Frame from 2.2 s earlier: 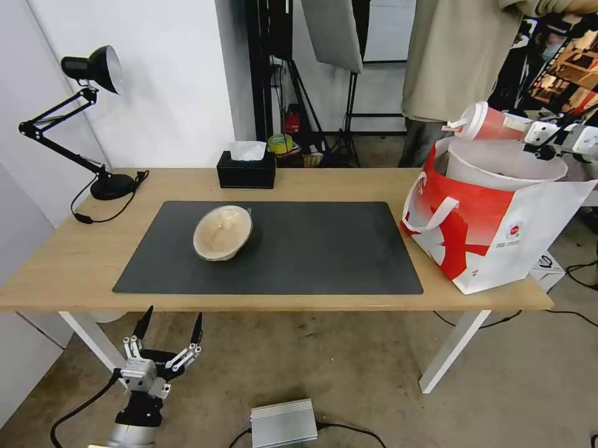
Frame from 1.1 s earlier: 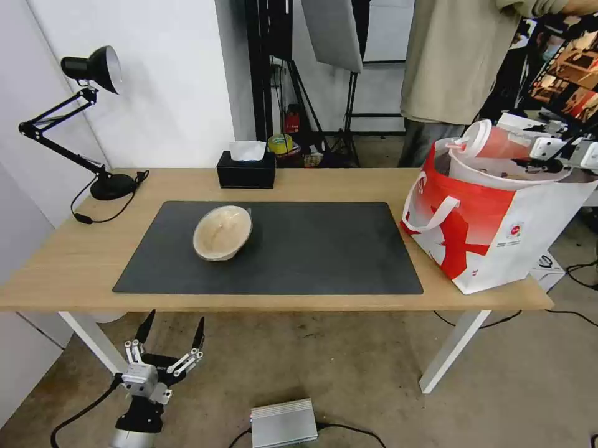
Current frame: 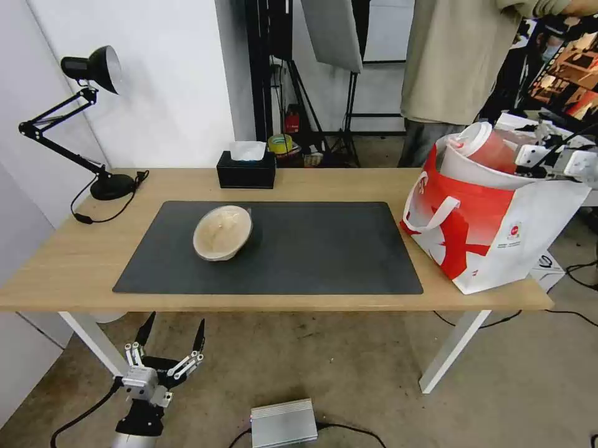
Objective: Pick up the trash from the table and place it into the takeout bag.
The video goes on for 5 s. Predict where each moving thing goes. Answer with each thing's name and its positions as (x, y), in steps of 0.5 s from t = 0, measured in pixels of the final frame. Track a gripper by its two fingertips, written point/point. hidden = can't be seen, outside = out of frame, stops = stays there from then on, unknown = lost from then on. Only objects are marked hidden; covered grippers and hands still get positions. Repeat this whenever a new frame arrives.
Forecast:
red paper cup with white lid: (490, 149) (479, 160) (479, 162) stops
robot's left gripper: (153, 316)/(204, 323) (155, 315)/(205, 322) (155, 315)/(205, 322) (151, 313)/(202, 320) (142, 311)/(194, 315) (135, 308)/(189, 311) (135, 309)/(189, 311) (135, 309)/(189, 310) (132, 298)/(188, 300) (134, 291)/(190, 294) (137, 291)/(192, 295)
robot's right gripper: (519, 126)/(500, 170) (545, 77)/(515, 129) (550, 71)/(516, 125) (562, 38)/(508, 99) (503, 73)/(440, 107) (480, 125)/(421, 143) (470, 185)/(414, 200) (445, 239)/(392, 253) (434, 270)/(382, 284) (431, 276)/(380, 290) (429, 278)/(378, 292)

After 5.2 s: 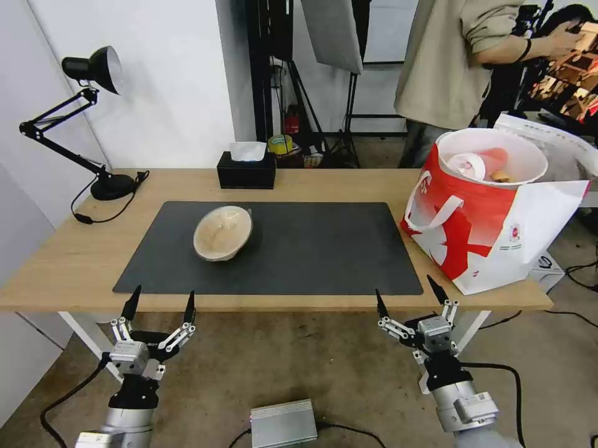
robot's left gripper: (138, 290)/(193, 294) (147, 266)/(202, 276) (179, 258)/(227, 276) (186, 252)/(228, 275) (183, 241)/(223, 266) (198, 233)/(232, 262) (208, 232)/(240, 262) (215, 231)/(243, 262) (211, 232)/(237, 263) (200, 229)/(226, 260) (199, 228)/(225, 259)

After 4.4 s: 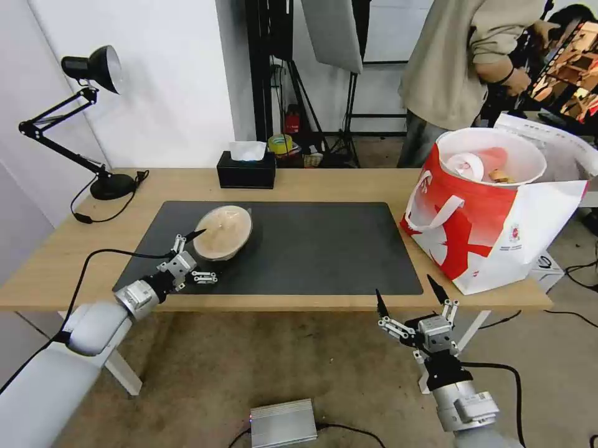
beige disposable bowl: (222, 233) (221, 232) (221, 232) (221, 232) (217, 228) (214, 225) (218, 224) (218, 218) (216, 204) (234, 186) (264, 165)
robot's left gripper: (202, 230)/(228, 261) (199, 229)/(224, 259) (200, 230)/(225, 259) (200, 229)/(224, 256) (211, 235)/(221, 247) (218, 244)/(218, 244) (219, 244)/(219, 245) (222, 238)/(222, 238) (211, 222)/(211, 222) (229, 206)/(229, 206) (263, 185)/(263, 185)

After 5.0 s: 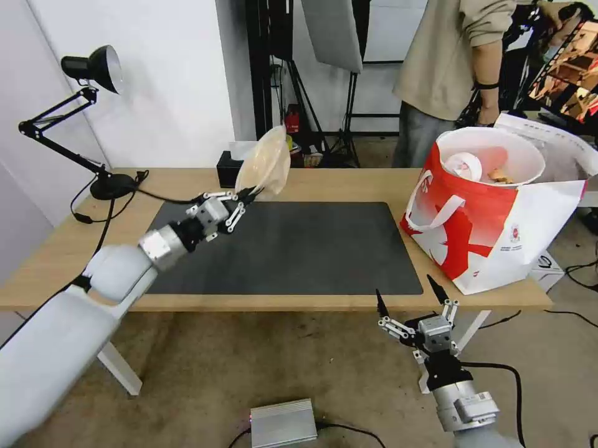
beige disposable bowl: (264, 165) (298, 143) (335, 131) (369, 126) (394, 120) (421, 110) (446, 116) (465, 134) (472, 154) (459, 155) (460, 158)
white paper bucket: (490, 168) (490, 168) (490, 168) (490, 168) (490, 168) (490, 168) (489, 169) (487, 170) (480, 174) (464, 173) (464, 175)
red and white takeout bag: (496, 205) (496, 205) (496, 205) (496, 205) (496, 205) (496, 205) (496, 206) (495, 206) (491, 207) (477, 205) (476, 205)
robot's left gripper: (263, 185)/(263, 185) (297, 163)/(297, 163) (333, 152)/(334, 152) (370, 147)/(370, 147) (390, 145)/(390, 145) (409, 137)/(409, 137) (436, 143)/(436, 144) (459, 161)/(459, 162) (450, 181)/(449, 181) (440, 179)/(440, 179) (442, 179)/(440, 183)

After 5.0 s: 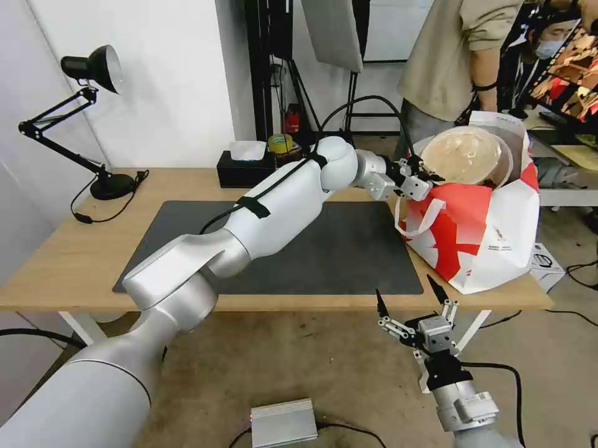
beige disposable bowl: (460, 158) (469, 169) hidden hidden hidden hidden hidden hidden hidden hidden hidden
red and white takeout bag: (476, 205) (482, 205) (488, 204) (493, 202) stops
robot's left gripper: (442, 179)/(440, 183) (455, 162)/(438, 188) (465, 133)/(442, 176) (468, 102)/(450, 149) (477, 66)/(472, 123) (403, 47)/(437, 87) (294, 65)/(338, 70) (228, 97)/(270, 98) (188, 129)/(230, 132) (172, 165)/(218, 171) (159, 206)/(207, 212)

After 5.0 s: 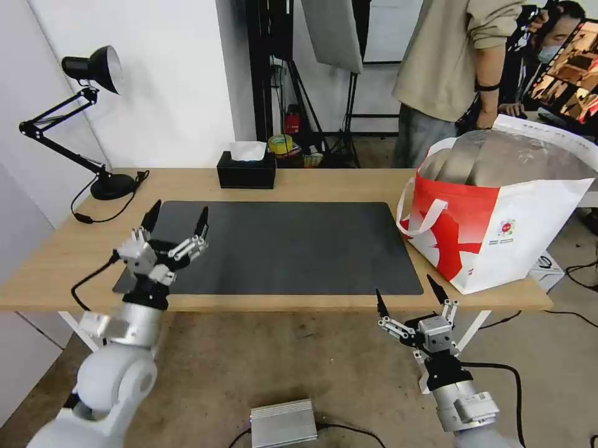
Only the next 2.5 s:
robot's left gripper: (159, 206)/(207, 212) (158, 231)/(211, 240) (164, 259)/(219, 270) (170, 274)/(223, 286) stops

